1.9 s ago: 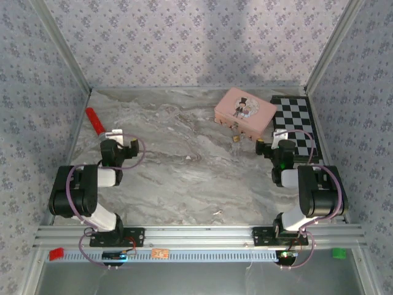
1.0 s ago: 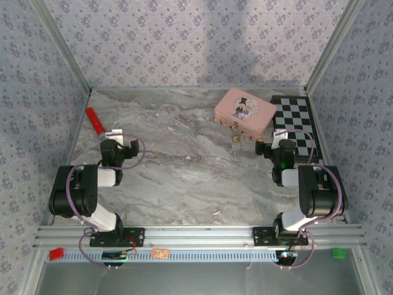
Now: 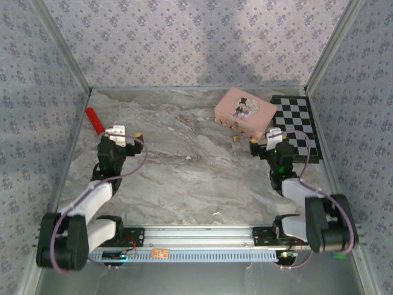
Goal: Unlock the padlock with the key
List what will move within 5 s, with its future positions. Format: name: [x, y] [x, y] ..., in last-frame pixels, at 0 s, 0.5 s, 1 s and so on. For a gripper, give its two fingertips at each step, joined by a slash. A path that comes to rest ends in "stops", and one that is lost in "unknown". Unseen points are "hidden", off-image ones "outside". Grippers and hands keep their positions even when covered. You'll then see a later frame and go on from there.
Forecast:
robot's left gripper: [115, 133]/[137, 134] [98, 146]/[118, 135] [120, 161]/[138, 153] [133, 169]/[151, 164] [130, 168]/[149, 164] [129, 167]/[148, 163] [129, 167]/[147, 163] [128, 167]/[147, 163] [130, 172]/[149, 166] [147, 153]/[166, 150] [168, 147]/[184, 153]
robot's right gripper: [255, 139]/[276, 137] [263, 132]/[286, 135] [258, 150]/[277, 160] [221, 184]/[241, 183] [213, 207]/[227, 204] [216, 209]/[223, 208] [218, 211]/[223, 210] [217, 211]/[220, 210] [215, 201]/[215, 201] [213, 157]/[213, 157] [207, 147]/[207, 147]

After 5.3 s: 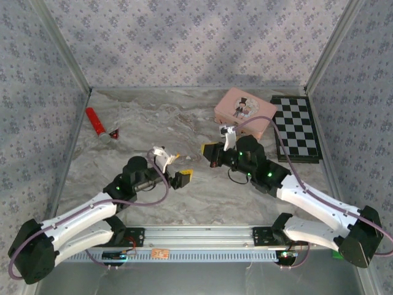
robot's left gripper: [179, 155]/[192, 170] [188, 152]/[196, 165] [190, 152]/[195, 160] [193, 154]/[195, 157] [193, 154]/[194, 157] [192, 153]/[192, 153] [195, 147]/[195, 148] [193, 155]/[193, 156] stops
robot's right gripper: [202, 146]/[202, 146] [194, 150]/[194, 150] [193, 149]/[193, 149] [192, 150]/[192, 150] [192, 149]/[192, 149] [193, 149]/[195, 148] [210, 147]/[217, 150] [208, 150]/[212, 155] [199, 154]/[202, 158] [198, 154]/[200, 157] [196, 153]/[198, 156]

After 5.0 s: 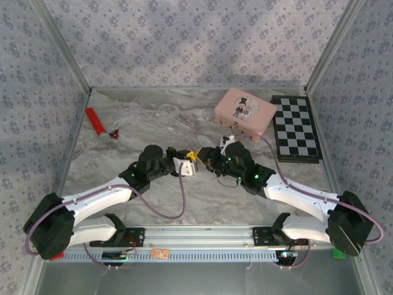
small silver key: [196, 155] [195, 153] [186, 142] [188, 140] [196, 144] [196, 143] [197, 143] [197, 143] [197, 143] [196, 144] [195, 146]
robot's left gripper: [195, 154]/[195, 155] [194, 154]/[195, 155] [183, 145]/[188, 153] [182, 139]/[187, 141] [189, 142]/[193, 143] [191, 142]/[194, 142] [193, 140]/[196, 141] [194, 141]/[195, 141] [195, 141]/[196, 141] [195, 143]/[195, 143] [190, 142]/[191, 142]
robot's right gripper: [196, 153]/[198, 156] [198, 155]/[198, 155] [212, 146]/[212, 146] [204, 146]/[204, 146] [200, 146]/[200, 146] [198, 147]/[198, 147] [198, 145]/[198, 145] [199, 144]/[199, 144] [198, 143]/[198, 143] [200, 145]/[202, 144] [204, 149]/[209, 145]

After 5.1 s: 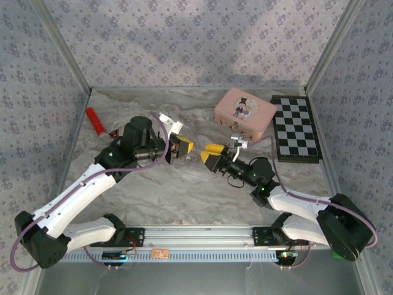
small silver key: [195, 146] [200, 146] [201, 148] [201, 149] [201, 149] [201, 148] [202, 146] [208, 142] [232, 145] [237, 149] [239, 152]
robot's left gripper: [192, 144]/[192, 144] [197, 145]/[197, 145] [199, 147]/[199, 147] [200, 147]/[200, 147] [200, 147]/[200, 148] [199, 147]/[199, 147] [197, 145]/[199, 146] [171, 131]/[180, 133] [180, 121]/[189, 119] [200, 110]/[211, 108] [212, 106]/[225, 104]
robot's right gripper: [202, 152]/[206, 147] [200, 159]/[202, 151] [201, 156]/[202, 150] [200, 153]/[200, 150] [200, 152]/[200, 151] [200, 151]/[200, 151] [201, 150]/[201, 150] [210, 145]/[211, 145] [234, 148]/[234, 148] [240, 151]/[240, 151] [241, 155]/[241, 155]

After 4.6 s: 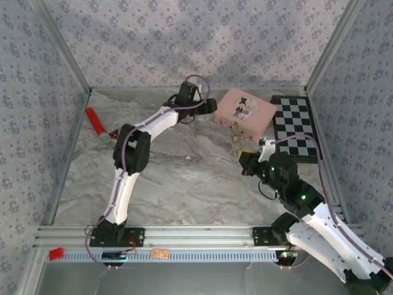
pink toy suitcase: [245, 114] [245, 114] [245, 114] [245, 114] [245, 114] [245, 114] [244, 114] [223, 120] [196, 129] [190, 134] [193, 135]
small brass padlock: [236, 138] [236, 138] [236, 138] [236, 138] [236, 138] [236, 138] [235, 139] [214, 144] [198, 157] [196, 163] [201, 165]
small silver key: [238, 149] [239, 153] [240, 152] [239, 152] [239, 152] [240, 151] [240, 151] [237, 155] [231, 157] stops
robot's left gripper: [203, 109]/[215, 106] [213, 107]/[226, 105] [214, 109]/[224, 107] [210, 113]/[219, 111] [213, 132]/[223, 129] [230, 135]/[240, 133] [235, 134]/[238, 134] [217, 140]/[218, 139] [184, 151]/[185, 151] [204, 162]/[205, 161] [201, 163]/[205, 162]
robot's right gripper: [241, 152]/[241, 152] [241, 156]/[241, 156] [242, 156]/[242, 156] [241, 155]/[241, 155] [241, 155]/[241, 155] [242, 155]/[242, 155] [243, 154]/[243, 154] [240, 157]/[240, 157] [231, 158]/[231, 158] stops

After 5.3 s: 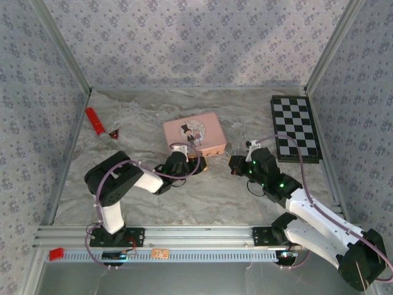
small silver key: [228, 158] [229, 157] [229, 157] [227, 164] [220, 172] [215, 171] [211, 170] [208, 168] [208, 166] stops
robot's left gripper: [198, 162]/[205, 161] [204, 159]/[209, 158] [206, 158]/[208, 158] [204, 158]/[205, 158] [204, 157]/[205, 157] [203, 154]/[203, 154] stops
robot's right gripper: [230, 159]/[230, 159] [231, 158]/[231, 158] [231, 158]/[231, 158] [228, 165]/[228, 165] [223, 176]/[223, 176] [215, 172]/[215, 172] [213, 171]/[213, 171] [211, 170]/[211, 170] [211, 169]/[211, 169] stops

